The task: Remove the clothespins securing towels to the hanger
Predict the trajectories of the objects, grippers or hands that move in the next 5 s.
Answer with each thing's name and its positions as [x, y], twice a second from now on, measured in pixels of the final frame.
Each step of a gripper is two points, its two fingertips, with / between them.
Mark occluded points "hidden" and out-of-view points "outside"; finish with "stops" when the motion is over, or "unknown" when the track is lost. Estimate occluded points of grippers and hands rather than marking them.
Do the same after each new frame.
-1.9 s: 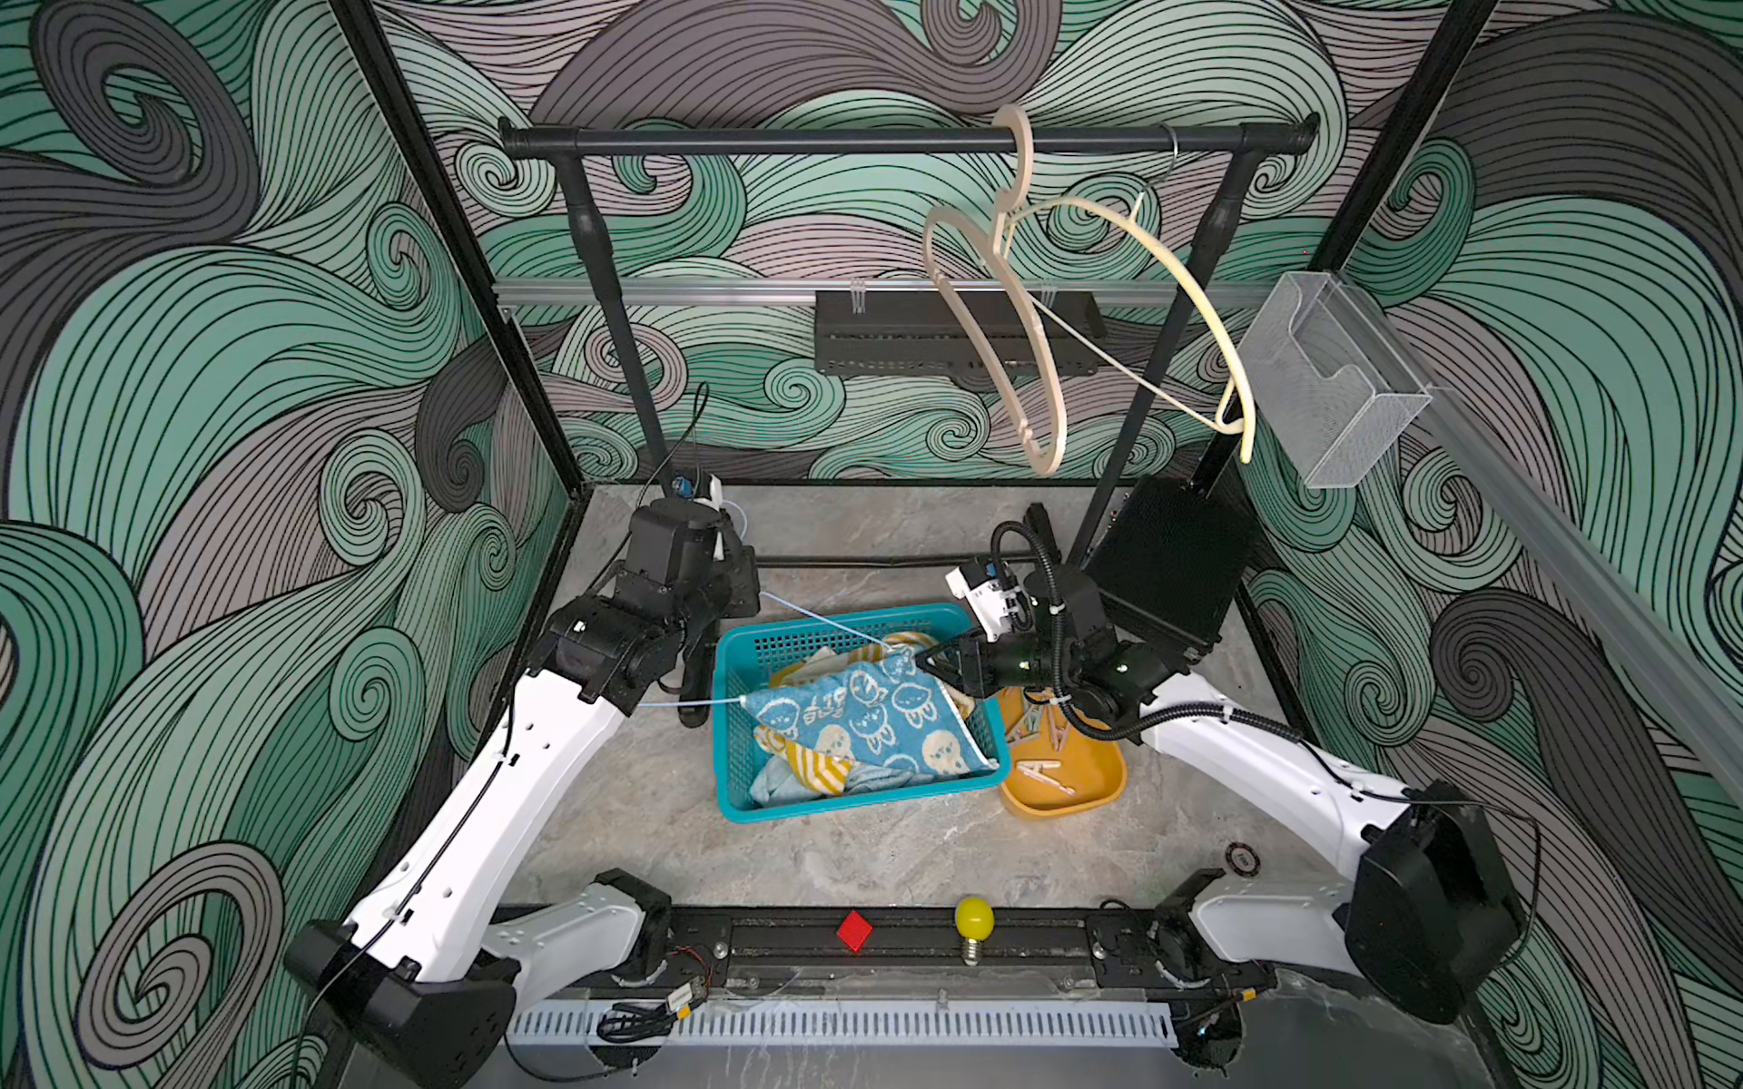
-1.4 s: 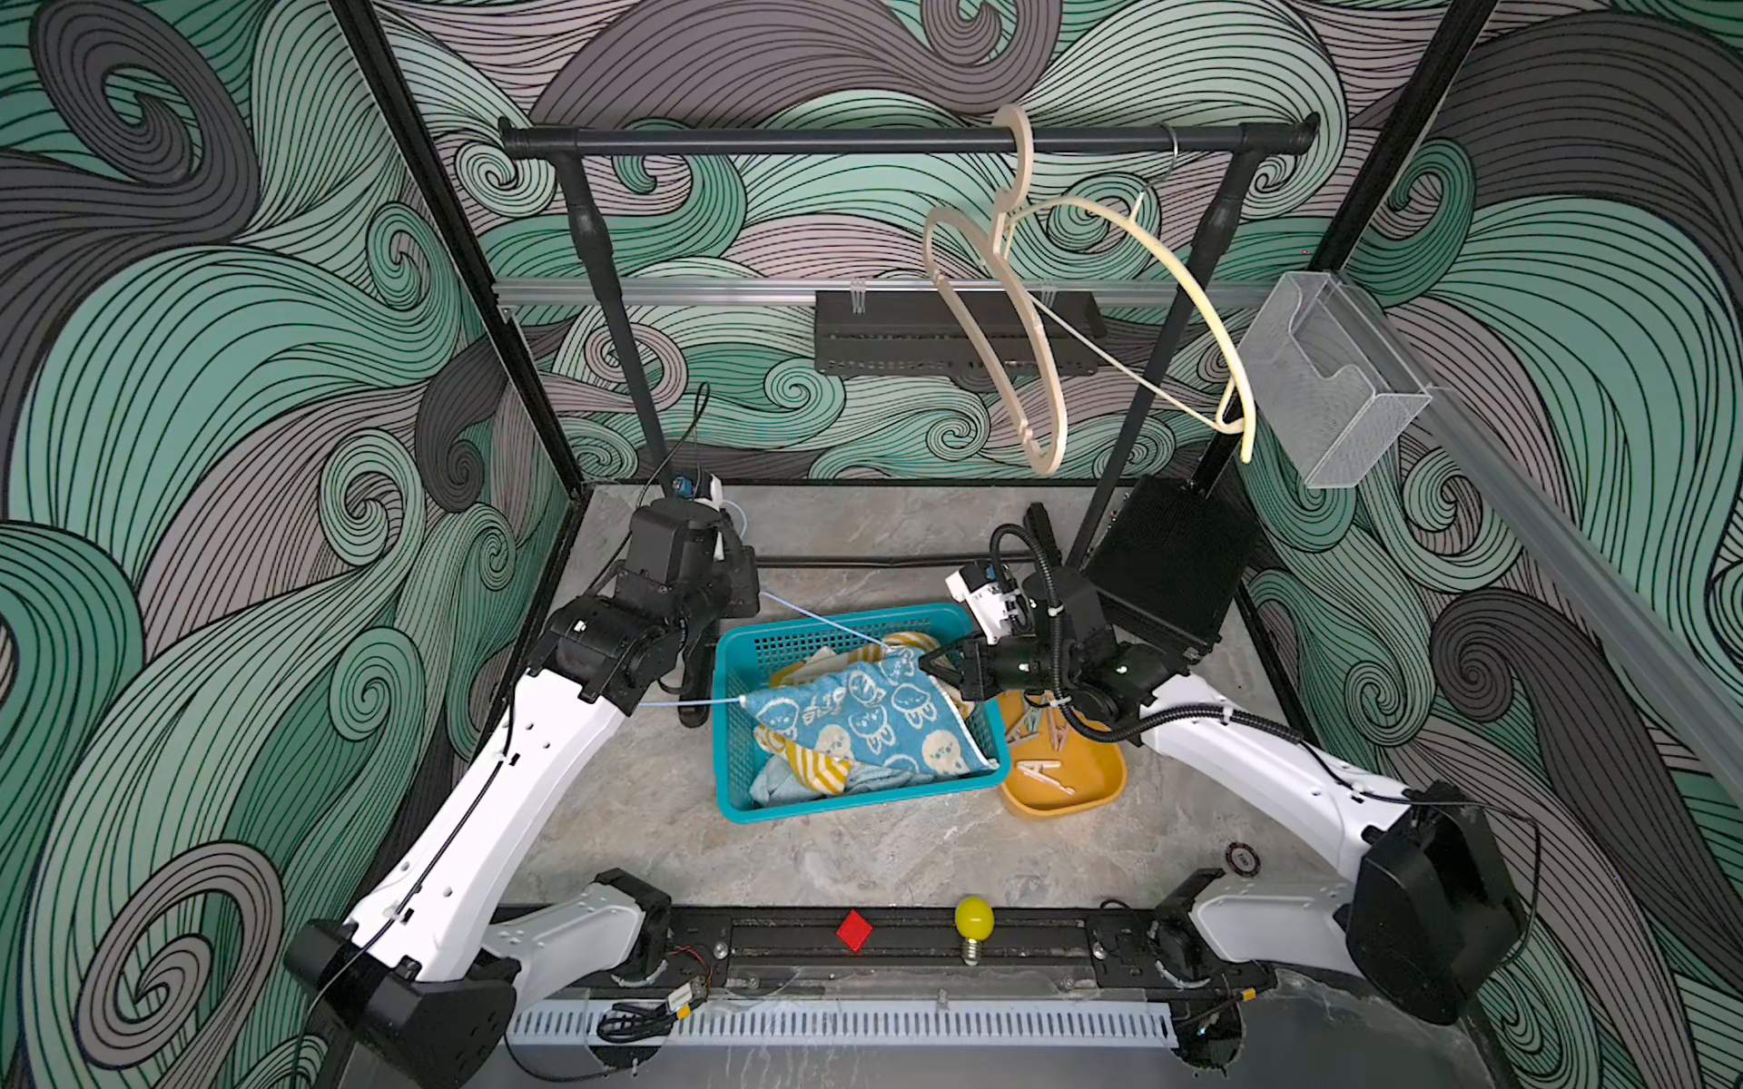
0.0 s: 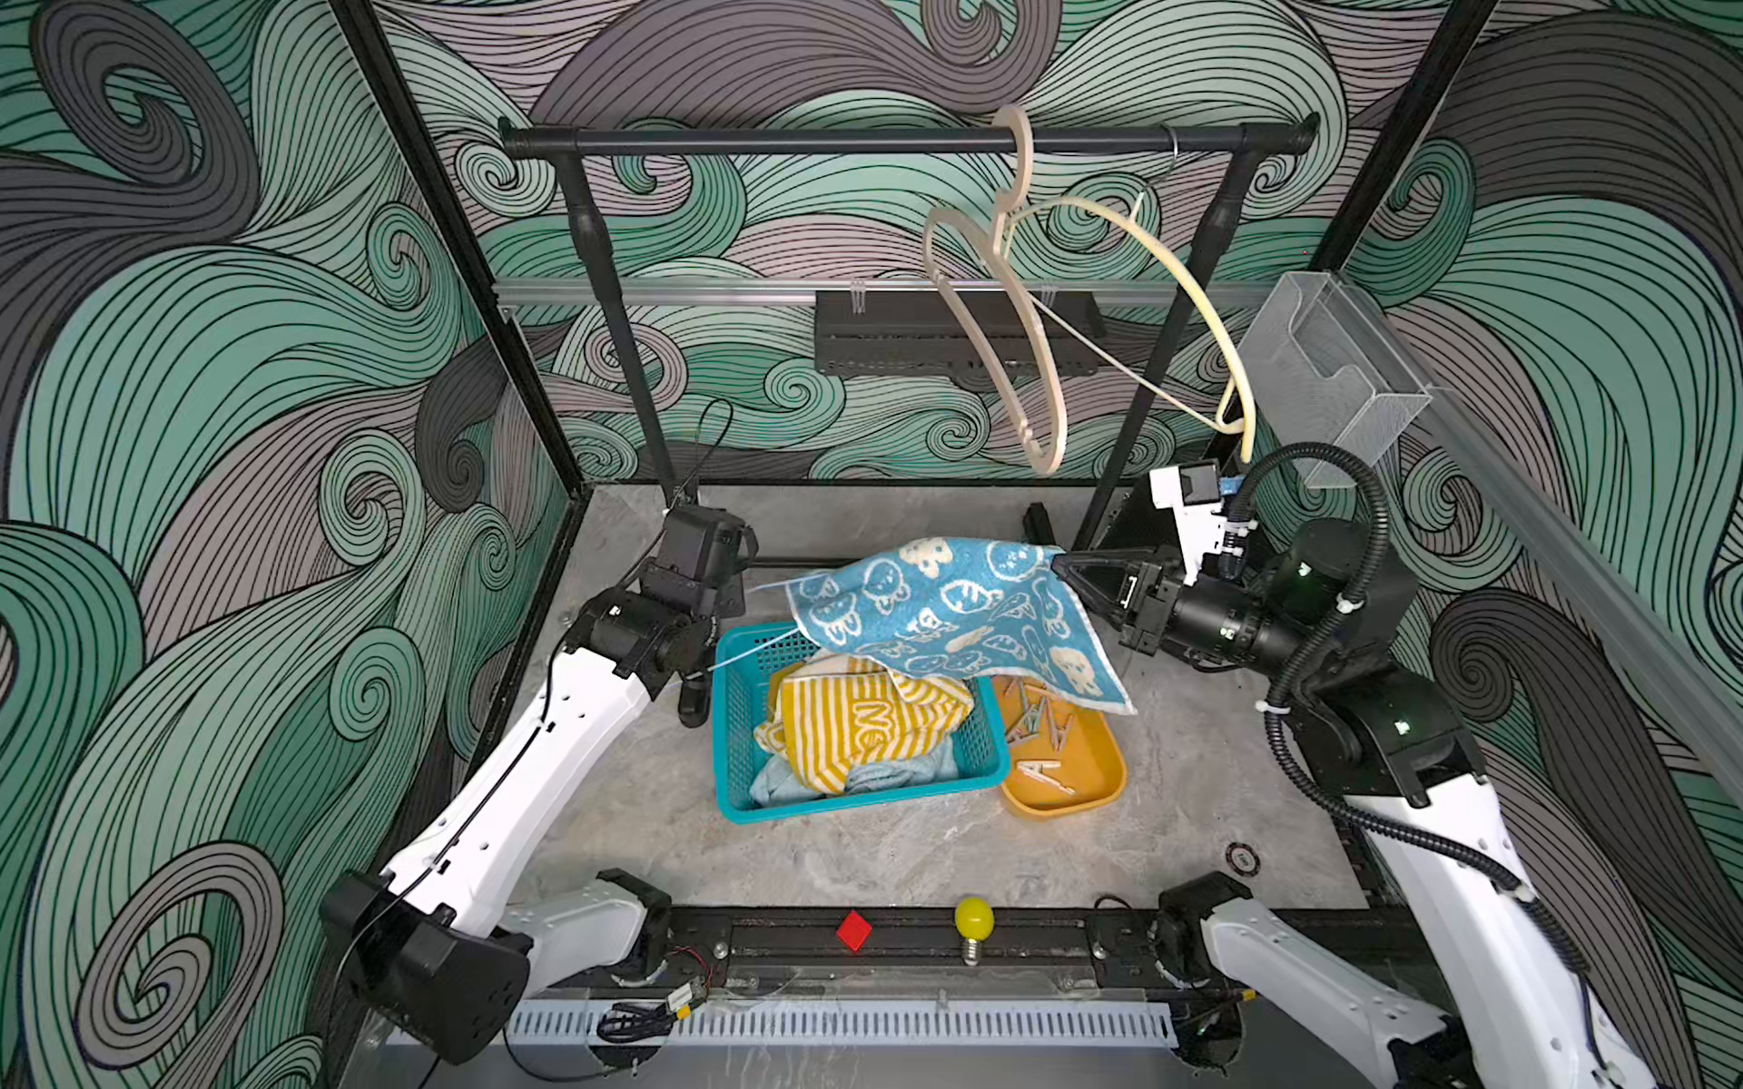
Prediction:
blue patterned towel: [967, 613] [1009, 662] [1012, 670] [1012, 662] [1009, 644] [1003, 640] [1016, 660] [1002, 660] [955, 653] [908, 681] [875, 717]
light blue wire hanger: [757, 610] [858, 690] [877, 697] [887, 685] [903, 664] [890, 621] [831, 580] [789, 585] [763, 589] [718, 595] [680, 604]
robot's left gripper: [696, 569]/[697, 568] [711, 575]/[712, 575] [851, 634]/[877, 642] [881, 667]/[902, 677] [886, 668]/[893, 671] [866, 626]/[867, 626] [795, 584]/[796, 584] [751, 595]/[752, 596] [719, 596]/[720, 596] [692, 604]/[694, 604] [636, 617]/[638, 618]
robot's right gripper: [1054, 561]/[1054, 560] [1078, 553]/[1078, 552] [1055, 560]/[1055, 560] [1057, 567]/[1057, 566] [1056, 568]/[1057, 567] [1065, 573]/[1065, 573] [1089, 554]/[1090, 554] [1060, 520]/[1061, 519] [971, 533]/[971, 533] [888, 570]/[888, 570] [815, 641]/[815, 640]

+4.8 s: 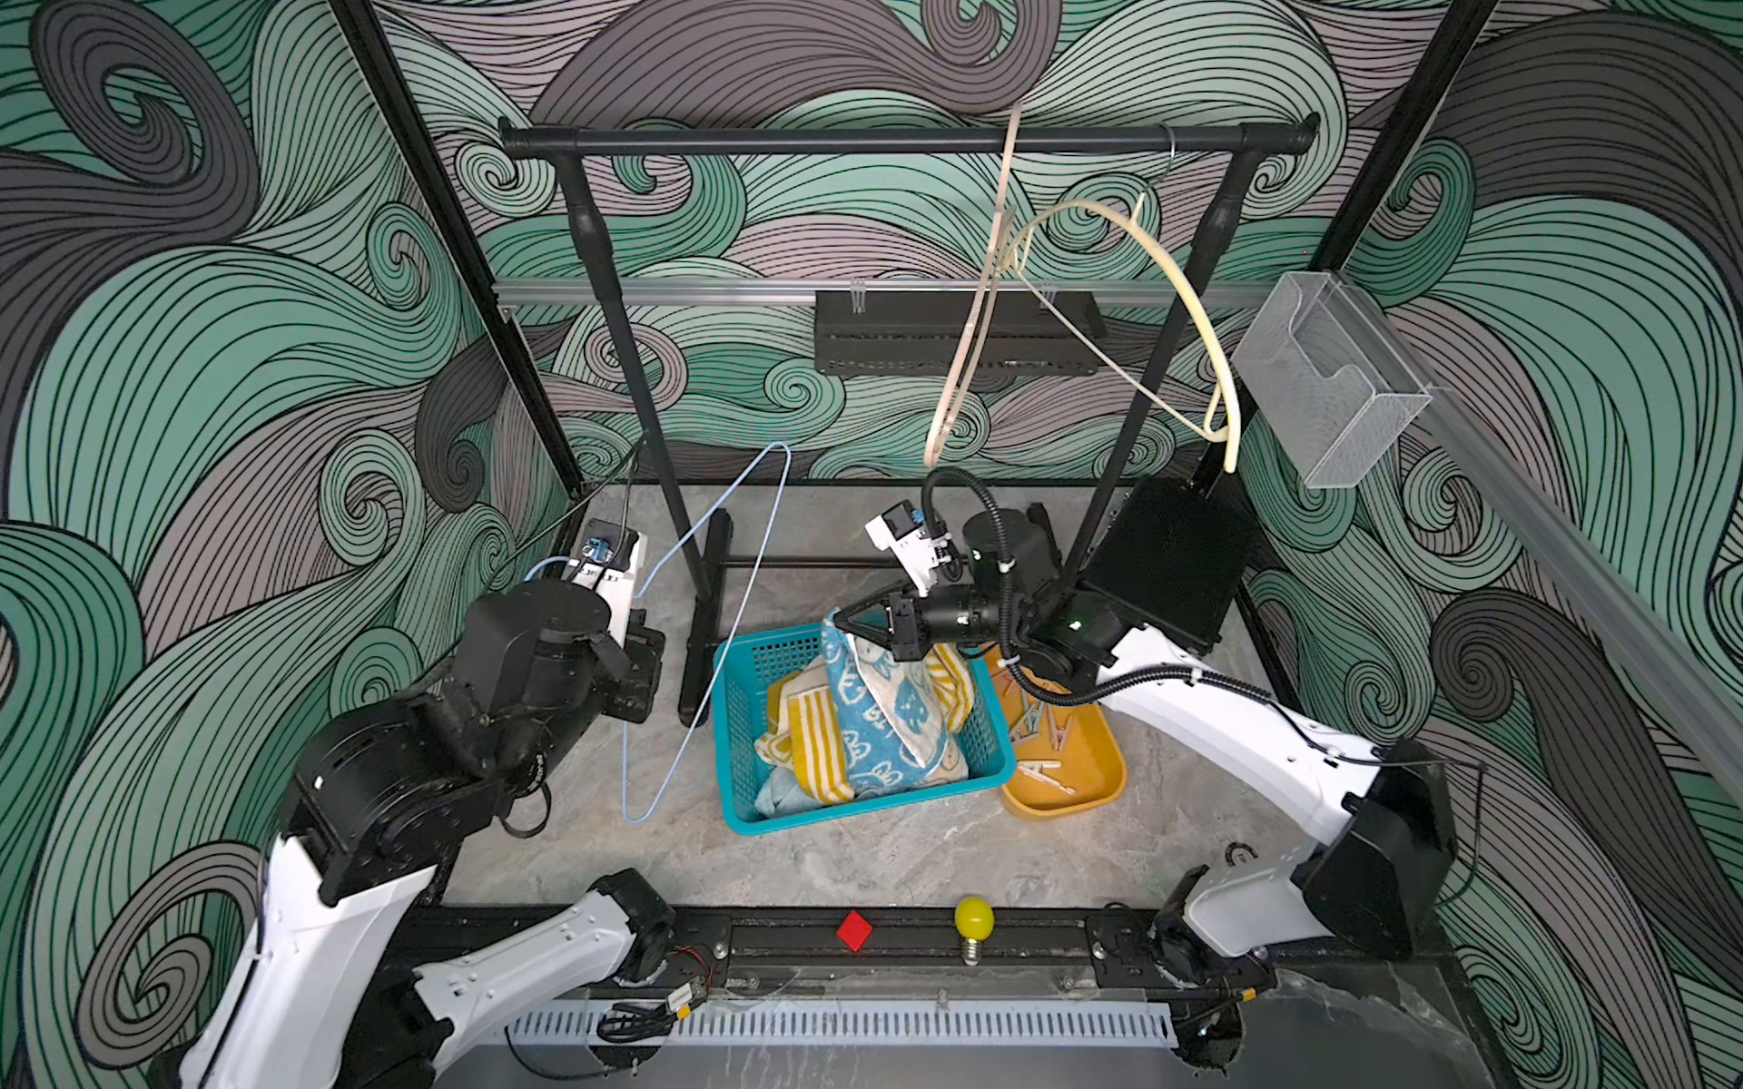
light blue wire hanger: [684, 604] [675, 604] [698, 623] [755, 639] [797, 659] [832, 684] [861, 698] [870, 702] [869, 691] [864, 663] [830, 623]
cream curved hanger: [1147, 308] [1133, 310] [1122, 310] [1115, 310] [1104, 310] [1096, 307] stops
robot's left gripper: [645, 615]/[647, 615] [638, 620]/[639, 620] [660, 634]/[661, 635] [702, 624]/[704, 625] [744, 644]/[745, 645] [787, 668]/[788, 669] [816, 677]/[817, 678] [829, 680]/[830, 680] [827, 677]/[828, 678] [770, 632]/[809, 660] [686, 632]/[733, 651]
robot's right gripper: [837, 619]/[838, 619] [780, 669]/[781, 669] [762, 700]/[773, 693] [780, 666]/[798, 651] [870, 657]/[891, 646] [1012, 604]/[1033, 594] [1031, 597]/[1034, 578] [994, 600]/[995, 582] [986, 581]/[986, 580] [985, 582]/[985, 581] [946, 582]/[947, 580]

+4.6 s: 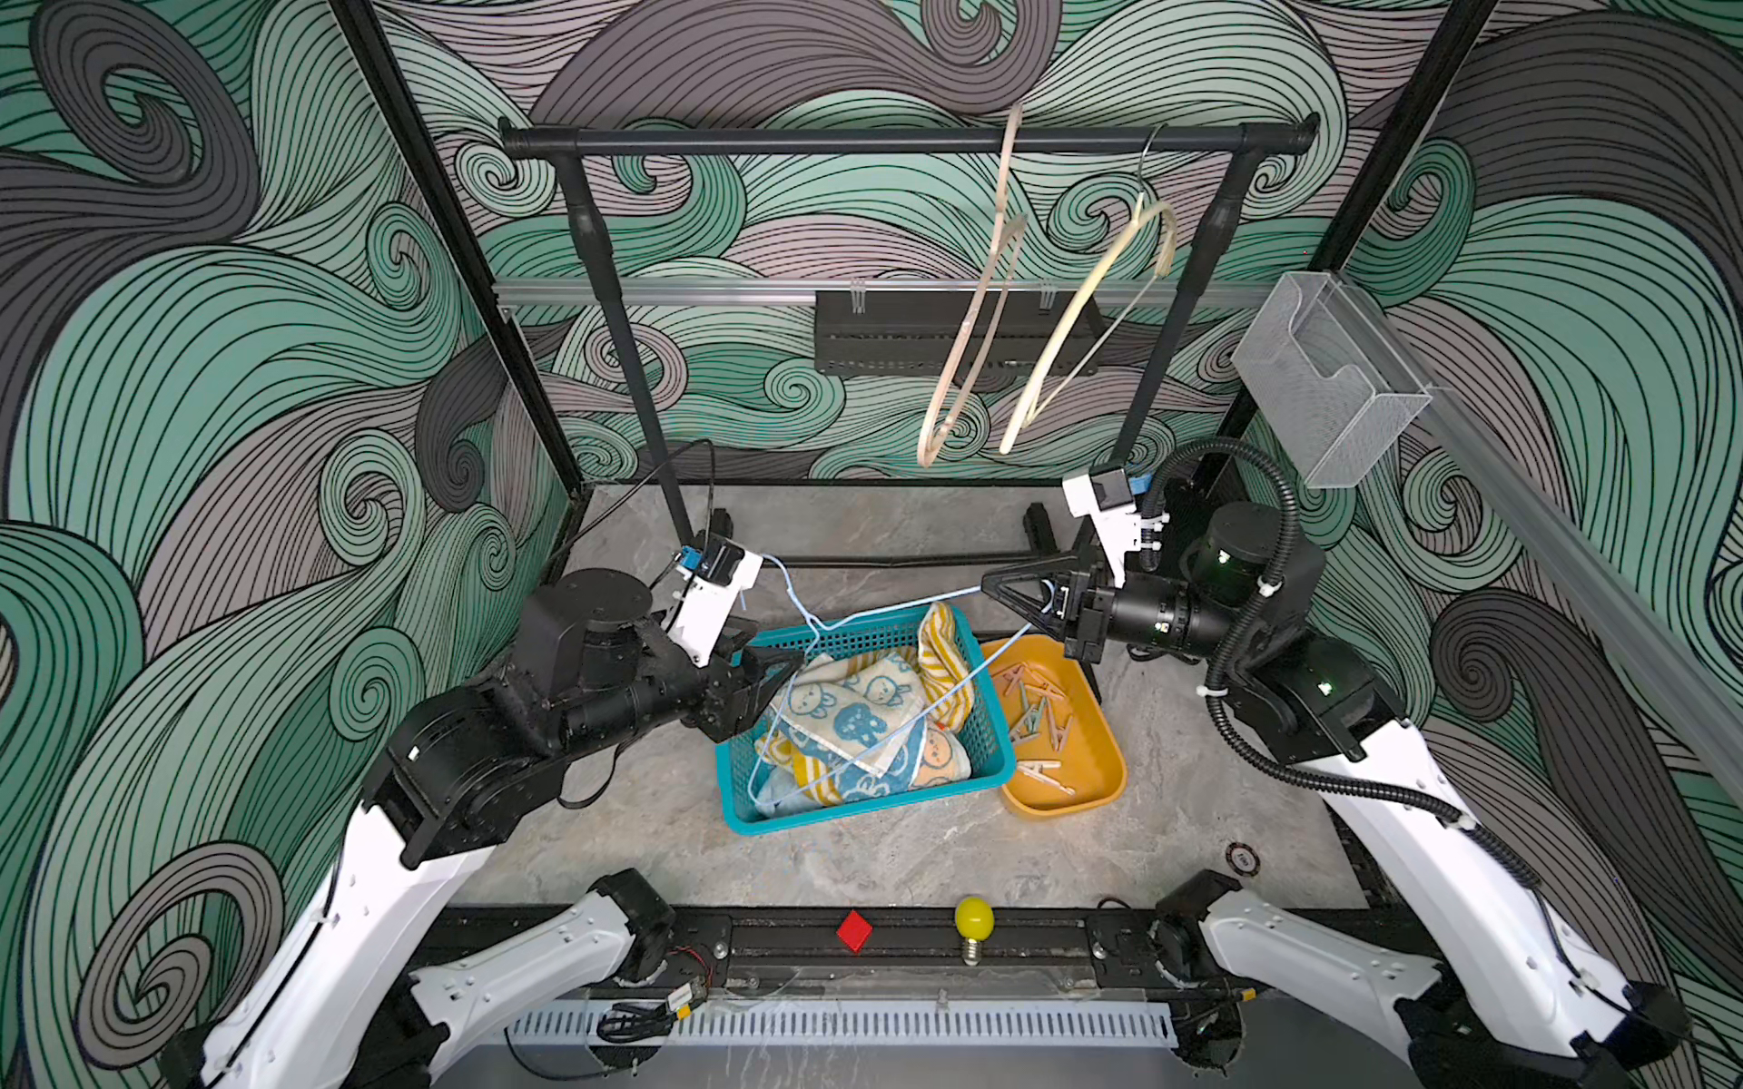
light blue wire hanger: [863, 659] [825, 618] [816, 492] [808, 360] [811, 265] [830, 252] [817, 310] [773, 318] [751, 310] [745, 312] [760, 319]
robot's left gripper: [764, 629]/[803, 657] [677, 633]/[725, 651] [675, 642]/[720, 658] [683, 647]/[727, 663] [687, 648]/[729, 665] [689, 647]/[731, 663] [688, 650]/[731, 666] [665, 630]/[716, 638] [647, 628]/[718, 629] [632, 631]/[716, 622] [584, 669]/[660, 644]
robot's right gripper: [982, 582]/[982, 581] [941, 573]/[942, 572] [897, 417]/[898, 415] [921, 275]/[923, 274] [909, 253]/[911, 253] [933, 239]/[935, 238] [894, 309]/[929, 299] [973, 473]/[1029, 432] [1031, 613]/[1099, 588] [1057, 608]/[1132, 606] [1109, 644]/[1181, 654]

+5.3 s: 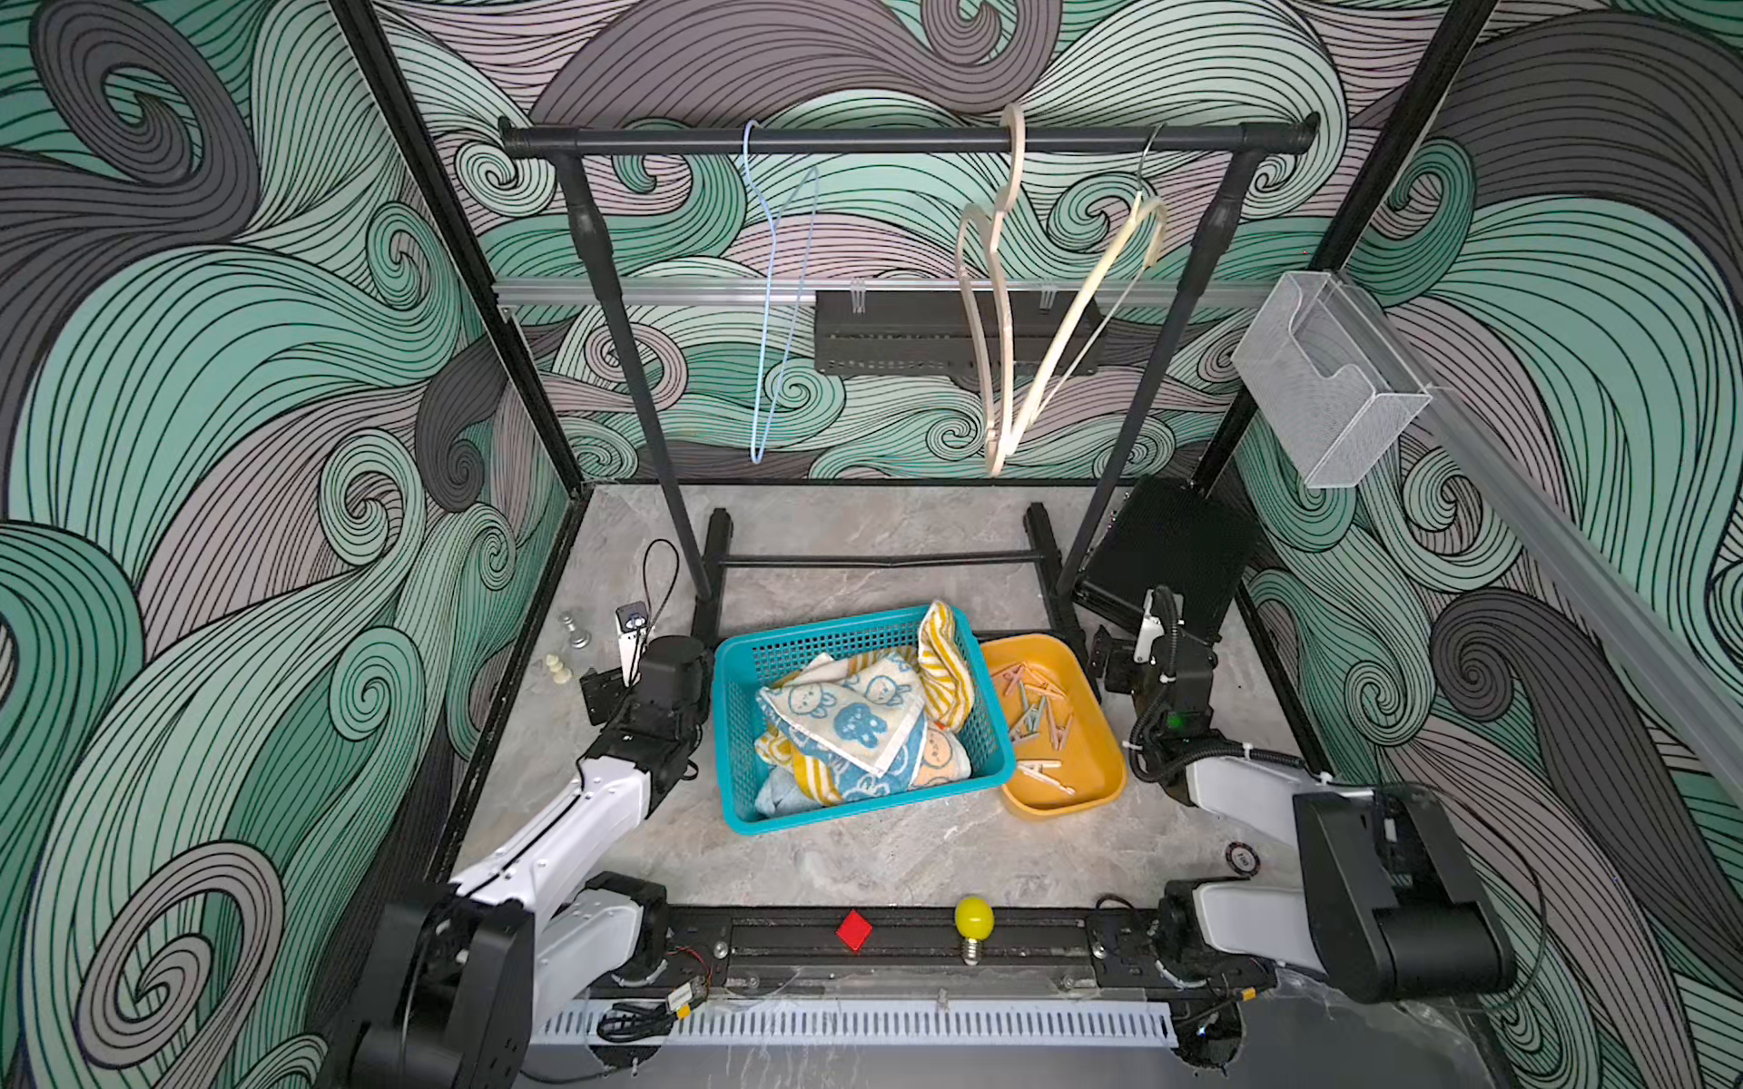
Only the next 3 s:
robot's left gripper: [594, 672]/[664, 649] [616, 640]/[682, 625] [643, 628]/[703, 622] stops
robot's right gripper: [1102, 630]/[1171, 638] [1082, 622]/[1146, 623] stops

